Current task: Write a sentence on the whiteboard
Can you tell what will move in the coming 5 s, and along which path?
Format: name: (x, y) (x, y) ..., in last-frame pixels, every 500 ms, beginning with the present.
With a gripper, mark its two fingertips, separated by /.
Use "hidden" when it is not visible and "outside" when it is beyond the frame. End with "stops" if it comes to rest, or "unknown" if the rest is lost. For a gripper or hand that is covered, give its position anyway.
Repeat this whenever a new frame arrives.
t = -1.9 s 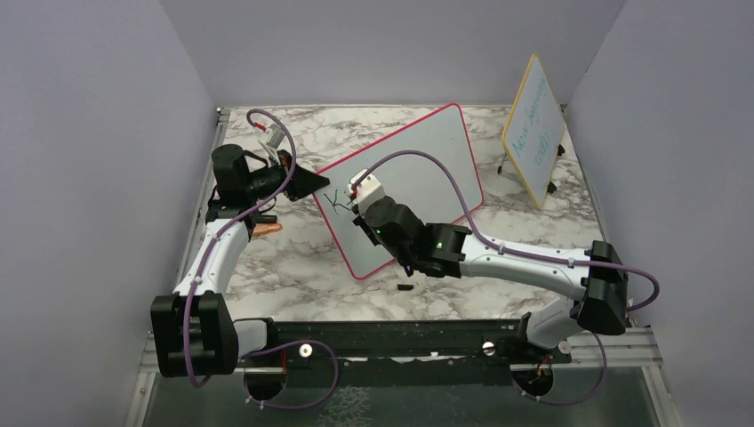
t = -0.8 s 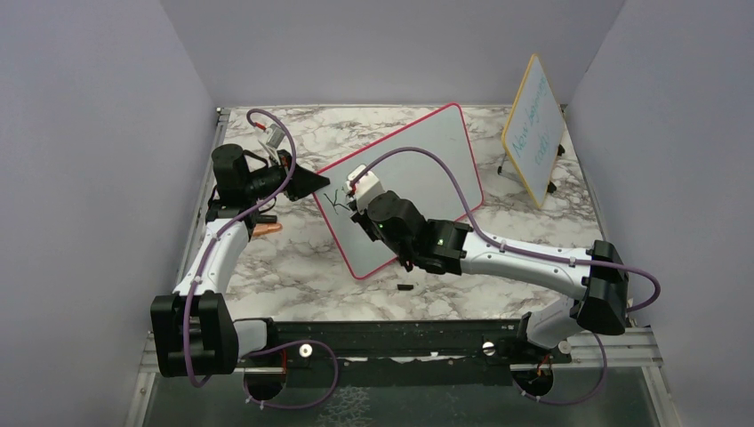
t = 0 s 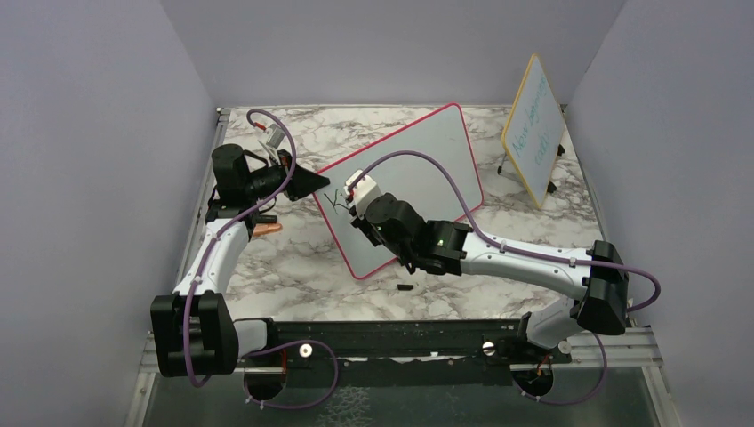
whiteboard marker: (356, 211) (356, 212) (356, 213) (360, 213) (369, 208) (369, 205) stops
robot's right gripper: (362, 214)/(365, 211) (364, 215)/(367, 212) (365, 215)/(368, 213) (370, 214)/(373, 211) (375, 206)/(378, 204) (373, 205)/(377, 203) stops

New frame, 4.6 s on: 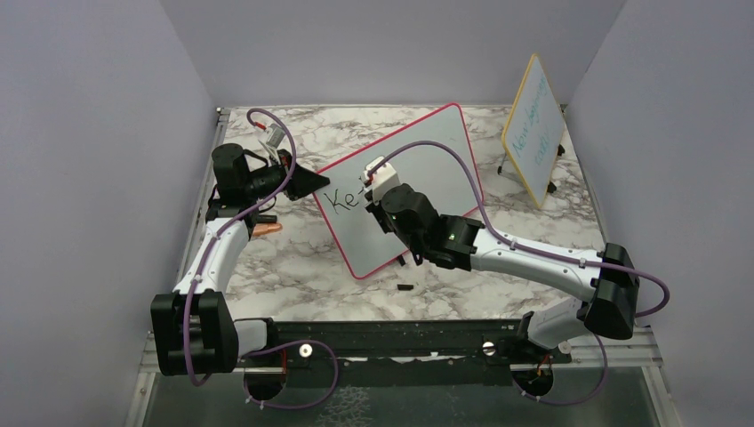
robot's right gripper: (376, 199)/(379, 197) (371, 200)/(375, 198) (371, 206)/(374, 203) (374, 208)/(377, 205) (382, 208)/(385, 205) (381, 200)/(385, 198) (382, 197)/(385, 194) (381, 196)/(384, 194) (384, 203)/(387, 200) (387, 215)/(390, 213) (385, 201)/(389, 199)

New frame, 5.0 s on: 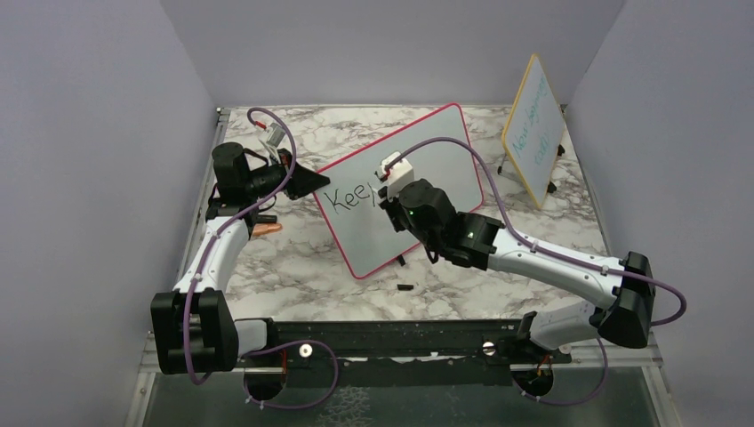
whiteboard marker: (385, 197) (383, 192) (382, 191) (383, 190) (386, 189) (386, 193) (391, 197) (401, 201) (416, 190) (410, 187) (406, 185)
robot's right gripper: (385, 199)/(388, 197) (383, 195)/(386, 193) (382, 194)/(385, 192) (386, 191)/(389, 189) (388, 192)/(391, 190) (388, 198)/(391, 196) (386, 203)/(389, 201) (403, 199)/(406, 196) (414, 189)/(418, 187) (409, 185)/(413, 183) (407, 182)/(410, 180)

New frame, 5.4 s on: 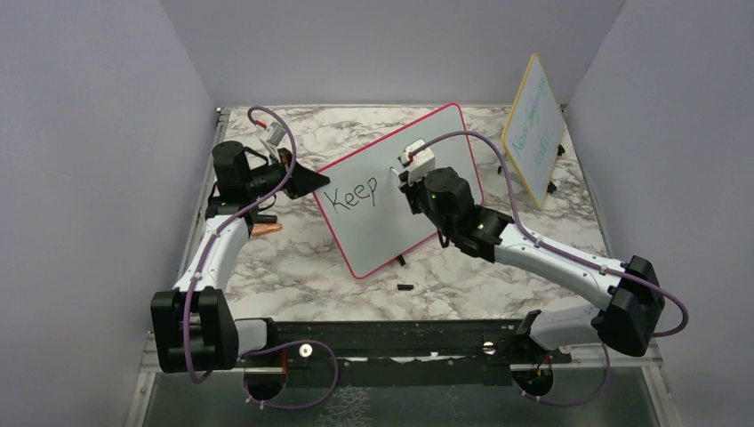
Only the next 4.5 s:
robot's right gripper: (403, 182)/(406, 180) (402, 188)/(405, 186) (405, 191)/(408, 189) (409, 189)/(412, 187) (410, 187)/(413, 185) (409, 183)/(412, 181) (411, 189)/(414, 186) (411, 198)/(414, 196) (407, 197)/(410, 195) (417, 183)/(421, 181)

